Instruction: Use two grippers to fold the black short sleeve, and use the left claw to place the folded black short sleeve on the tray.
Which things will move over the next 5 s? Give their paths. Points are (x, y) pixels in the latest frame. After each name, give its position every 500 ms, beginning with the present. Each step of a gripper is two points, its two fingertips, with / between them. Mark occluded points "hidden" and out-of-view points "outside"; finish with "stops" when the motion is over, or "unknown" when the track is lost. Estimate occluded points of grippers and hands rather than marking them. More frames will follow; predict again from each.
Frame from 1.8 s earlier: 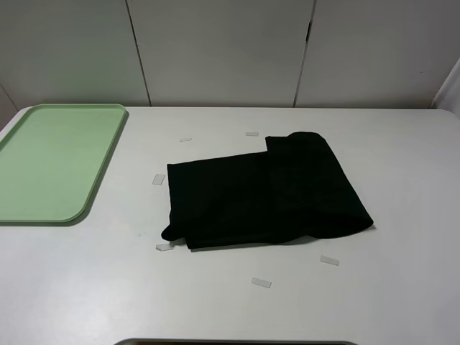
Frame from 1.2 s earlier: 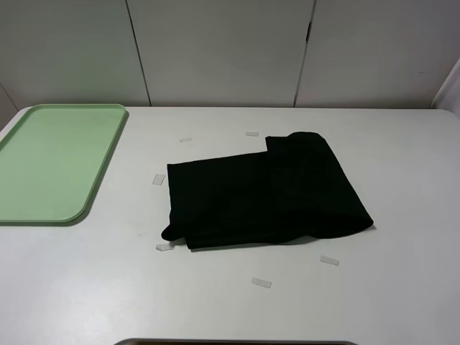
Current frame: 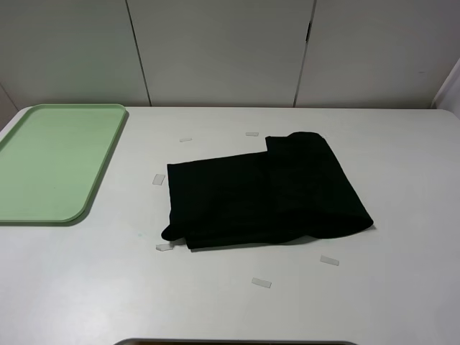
black short-sleeve shirt: (267, 196) (267, 196) (267, 196) (267, 196) (267, 196) (267, 196) (267, 196) (267, 196) (267, 196) (270, 197) (244, 201)
left gripper: outside outside outside outside (4, 204)/(3, 183) (77, 201)/(74, 178) (150, 197)/(145, 173) (180, 200)/(172, 176) (194, 200)/(190, 176) (204, 207)/(204, 194) (173, 200)/(173, 190)

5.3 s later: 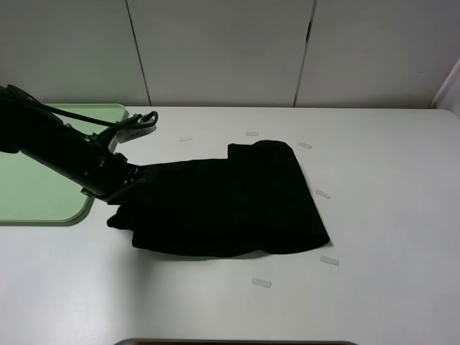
black short-sleeve shirt: (224, 203) (213, 205) (216, 206) (235, 205) (244, 205) (251, 207) (258, 205) (270, 204) (280, 202) (282, 199) (283, 198)
left gripper: (151, 193)/(151, 184) (150, 180)/(150, 171) (169, 171)/(169, 162) (207, 167)/(207, 158) (221, 170)/(222, 162) (235, 176)/(237, 167) (257, 173)/(259, 164) (281, 177)/(282, 168) (301, 176)/(304, 169) (314, 172)/(316, 164) (324, 173)/(326, 162)

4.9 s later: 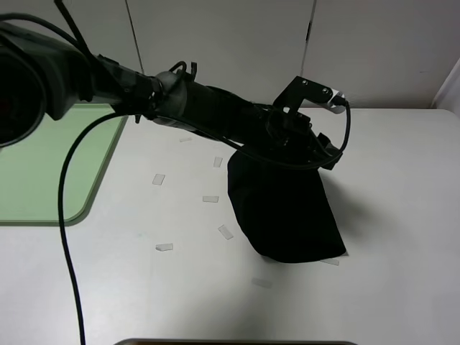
black short-sleeve shirt: (283, 198) (283, 198) (283, 198) (283, 198) (283, 198) (285, 198) (286, 198) (294, 198) (300, 199) (306, 200) (315, 201)
left gripper: (323, 170)/(326, 162) (341, 158)/(346, 146) (358, 118)/(366, 109) (311, 127)/(314, 116) (283, 164)/(283, 152) (289, 177)/(289, 165) (299, 188)/(299, 176) (310, 202)/(311, 190) (320, 212)/(322, 201) (331, 218)/(334, 207) (345, 224)/(348, 213)

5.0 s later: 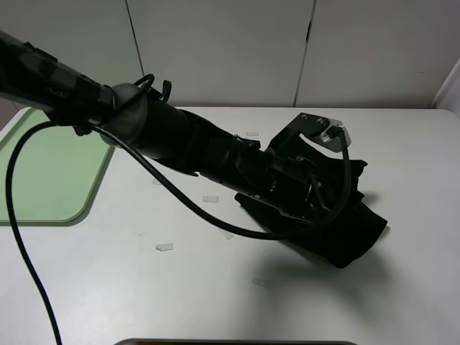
black short-sleeve shirt: (315, 201) (304, 200) (297, 200) (296, 204) (296, 207) (292, 208) stops
left gripper: (345, 224)/(348, 213) (301, 198)/(303, 188) (274, 188)/(277, 179) (275, 202)/(279, 193) (276, 216)/(282, 207) (301, 223)/(303, 206) (358, 225)/(349, 198) (395, 203)/(378, 164) (362, 206)/(353, 175) (341, 208)/(337, 183) (337, 201)/(332, 181)

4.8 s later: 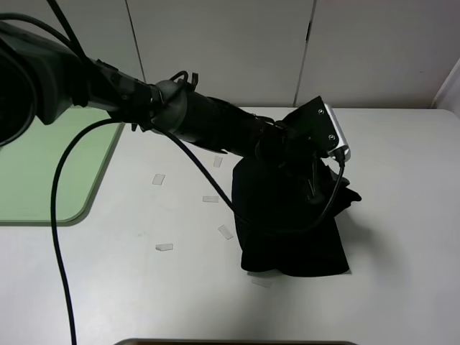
left gripper: (345, 205)/(342, 183) (320, 192)/(312, 176) (310, 174)/(300, 159) (318, 176)/(305, 158) (316, 201)/(305, 182) (312, 197)/(306, 180) (299, 127)/(304, 117) (237, 155)/(239, 146) (197, 165)/(201, 155) (199, 201)/(207, 187) (229, 206)/(233, 184)

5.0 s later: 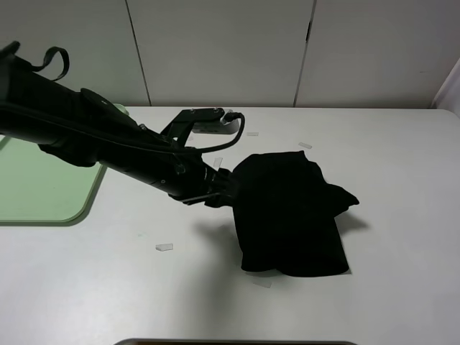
black short-sleeve shirt: (289, 213) (289, 213) (289, 213) (289, 213) (289, 213) (289, 213) (293, 214) (297, 215) (250, 199) (189, 178) (133, 163)
left gripper: (229, 206)/(233, 184) (232, 203)/(236, 180) (230, 199)/(234, 178) (245, 208)/(248, 187) (254, 205)/(246, 178) (252, 208)/(248, 183) (256, 203)/(255, 185) (263, 196)/(263, 185) (220, 178)/(222, 170) (164, 158)/(168, 151) (109, 149)/(114, 143)

